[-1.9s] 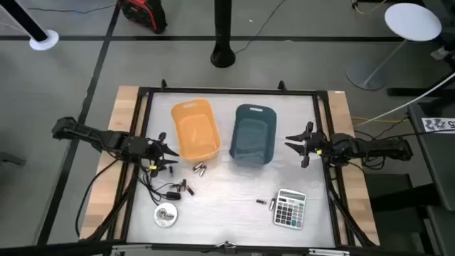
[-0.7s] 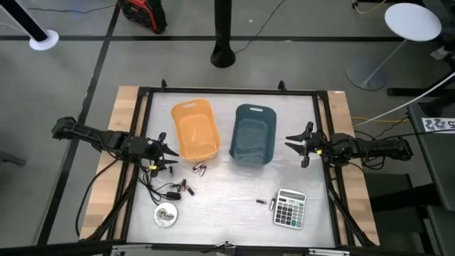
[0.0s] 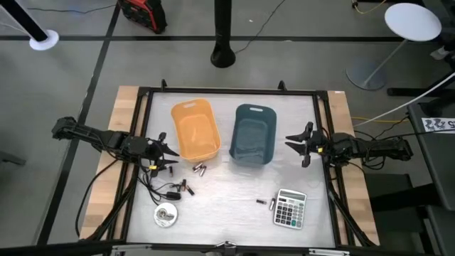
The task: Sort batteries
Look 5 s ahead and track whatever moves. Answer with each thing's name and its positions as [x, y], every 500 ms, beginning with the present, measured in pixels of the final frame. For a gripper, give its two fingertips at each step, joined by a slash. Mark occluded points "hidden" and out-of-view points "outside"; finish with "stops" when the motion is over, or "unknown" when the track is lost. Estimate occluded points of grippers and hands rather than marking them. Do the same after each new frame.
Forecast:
robot's right gripper: [286, 142]/[286, 137] [288, 139]/[288, 135] [286, 136]/[286, 131] [263, 150]/[263, 145] [259, 181]/[258, 176] [262, 197]/[262, 193] [262, 206]/[263, 201] [260, 202]/[261, 198] stops

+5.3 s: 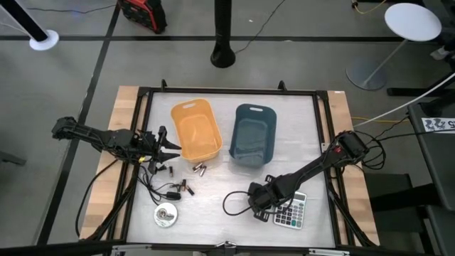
robot's right gripper: [261, 202]/[261, 201] [255, 202]/[255, 202] [253, 168]/[253, 168] [253, 144]/[253, 144] [253, 137]/[254, 136] [251, 140]/[253, 132] [253, 166]/[254, 159] [262, 191]/[261, 183] [271, 211]/[269, 203] [276, 205]/[274, 198] [273, 207]/[270, 200]

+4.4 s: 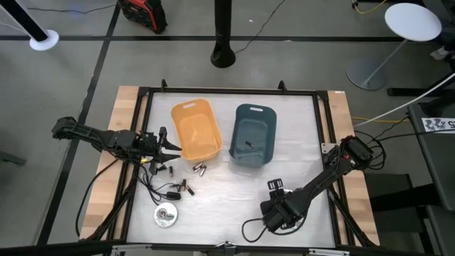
robot's left gripper: [182, 150]/[181, 156] [182, 151]/[181, 157] [182, 151]/[181, 157] [182, 151]/[181, 157] [182, 151]/[181, 157] [182, 151]/[181, 157] [182, 151]/[181, 157] [182, 151]/[181, 157] [182, 151]/[181, 156] [184, 154]/[182, 159] [194, 166]/[192, 171]
robot's right gripper: [276, 205]/[274, 198] [273, 207]/[270, 200] [274, 205]/[271, 198] [274, 206]/[271, 200] [271, 208]/[268, 202] [272, 209]/[270, 205] [266, 206]/[266, 205] [237, 190]/[237, 189] [203, 151]/[203, 149] [203, 134]/[203, 130] [205, 130]/[205, 123]

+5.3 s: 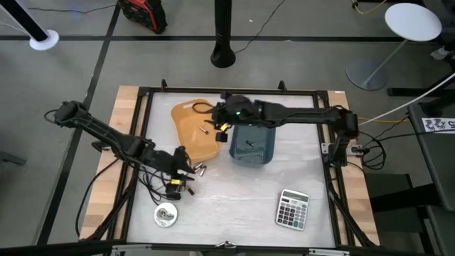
silver battery: [203, 130] [208, 127] [208, 124] [208, 124] [203, 122] [196, 135] [198, 142] [202, 143] [205, 139] [204, 140] [201, 145]
silver battery: [198, 167] [198, 167] [198, 167] [198, 167] [198, 167] [198, 167] [198, 167] [198, 167] [197, 163] [196, 156] hidden
robot's left gripper: [195, 174]/[194, 179] [193, 172]/[193, 177] [194, 163]/[195, 168] [195, 164]/[196, 169] [195, 165]/[196, 169] [194, 165]/[195, 169] [193, 166]/[194, 168] [194, 166]/[194, 168] [196, 166]/[196, 168] [192, 142]/[192, 145] [183, 125]/[184, 127]
robot's right gripper: [206, 119]/[207, 112] [220, 136]/[220, 128] [233, 164]/[231, 156] [239, 181]/[237, 173] [243, 190]/[240, 182] [245, 190]/[243, 183] [245, 190]/[243, 183] [245, 190]/[243, 183] [245, 190]/[243, 183] [261, 171]/[260, 163] [271, 164]/[271, 156]

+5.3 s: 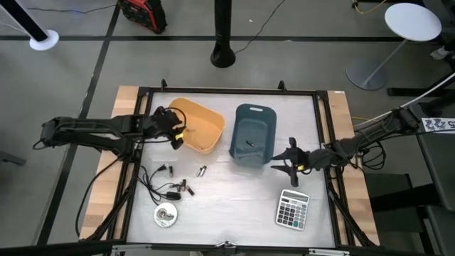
silver battery: [199, 172] [199, 172] [199, 172] hidden hidden hidden [199, 171] [199, 169] [201, 156] [208, 134] [212, 132]
silver battery: [203, 171] [203, 171] [203, 171] [203, 171] [203, 171] [203, 171] [206, 174] [211, 182] [215, 189] [219, 194] [222, 198]
robot's left gripper: [183, 122]/[185, 127] [194, 146]/[195, 153] [193, 166]/[195, 172] [197, 170]/[199, 176] [197, 173]/[198, 179] [197, 169]/[199, 176] [196, 171]/[196, 172] [197, 170]/[197, 170] [199, 157]/[199, 158] [197, 132]/[199, 135] [212, 164]/[211, 169]
robot's right gripper: [271, 165]/[271, 159] [279, 155]/[280, 148] [287, 150]/[288, 144] [288, 148]/[289, 142] stops

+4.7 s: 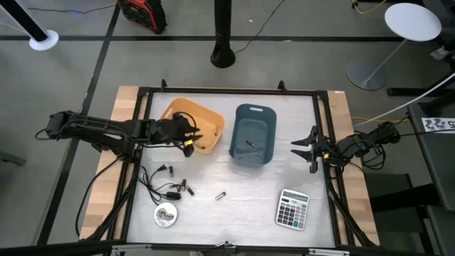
silver battery: [220, 196] [223, 199] hidden hidden hidden hidden hidden hidden hidden hidden [216, 130]
robot's left gripper: [201, 132]/[203, 137] [217, 180]/[216, 185] [227, 200]/[225, 206] [224, 196]/[224, 202] [221, 198]/[221, 203] [220, 195]/[221, 200] [221, 192]/[221, 194] [223, 184]/[223, 186] [207, 153]/[207, 155] [192, 132]/[193, 136] [193, 151]/[193, 157]

